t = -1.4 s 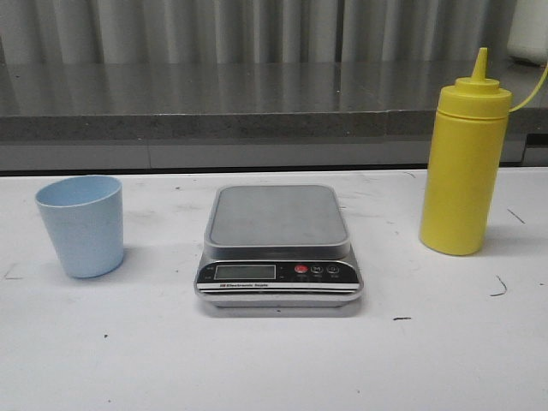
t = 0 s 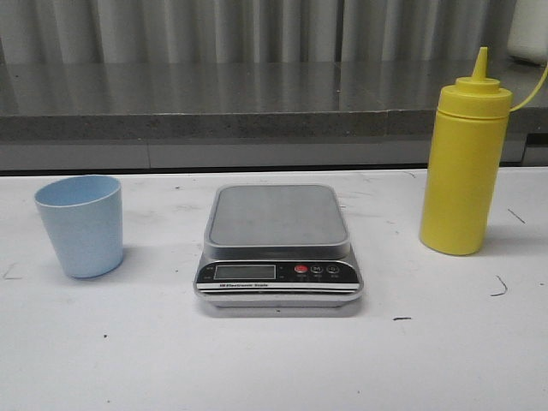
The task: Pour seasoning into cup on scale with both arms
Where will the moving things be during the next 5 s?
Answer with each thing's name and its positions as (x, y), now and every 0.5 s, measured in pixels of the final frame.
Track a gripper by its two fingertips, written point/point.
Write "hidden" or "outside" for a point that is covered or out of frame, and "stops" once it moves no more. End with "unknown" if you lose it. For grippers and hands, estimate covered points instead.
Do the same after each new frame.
light blue plastic cup: (82, 225) (80, 224) (78, 223) (135, 178) (245, 145) (275, 167) (272, 172) stops
robot's left gripper: outside outside (19, 216)/(67, 215) (71, 197)/(73, 196) (253, 148)/(255, 149) (251, 165)/(253, 166) (235, 160)/(268, 164) (177, 34)/(213, 32) outside outside outside

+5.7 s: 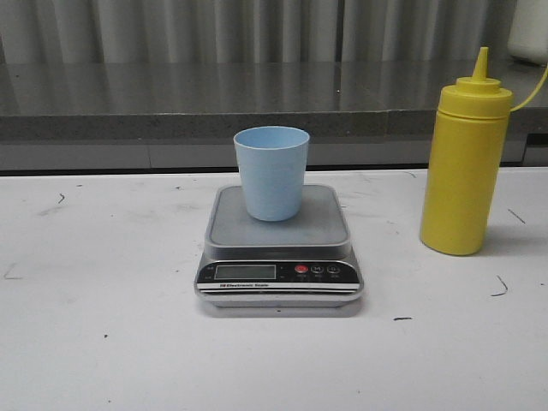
yellow squeeze bottle: (464, 164) (464, 164) (464, 164) (464, 164) (464, 157) (465, 122) (458, 96) (440, 86) (422, 77) (404, 69) (480, 44)
robot's right gripper: outside (514, 204)/outside (461, 206)/(528, 199) (412, 176)/(470, 172) (402, 173)/(449, 169) (407, 157)/(451, 153) (410, 130)/(443, 104) (408, 93)/(413, 50) (406, 104)/(384, 65) (403, 91)/(383, 50) (400, 58)/(412, 9)

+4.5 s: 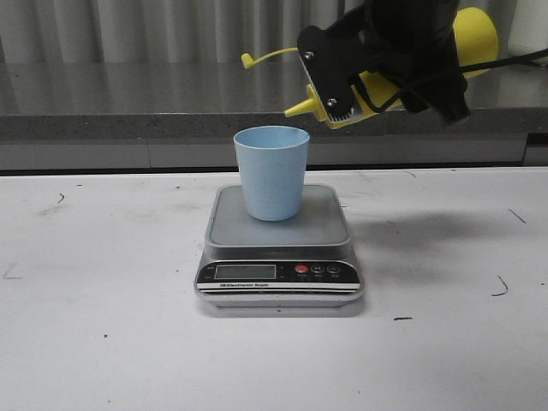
yellow squeeze bottle: (403, 69) (484, 42) (546, 31) (546, 76) (511, 119) (482, 143) (471, 154) (484, 158) stops
robot's right gripper: (403, 91)/(383, 50) (404, 51)/(419, 2) (508, 11)/outside (518, 70)/outside (451, 143)/(487, 131) (422, 162)/(453, 153) (415, 163)/(454, 152) (455, 173)/(503, 165) (519, 180)/outside outside outside

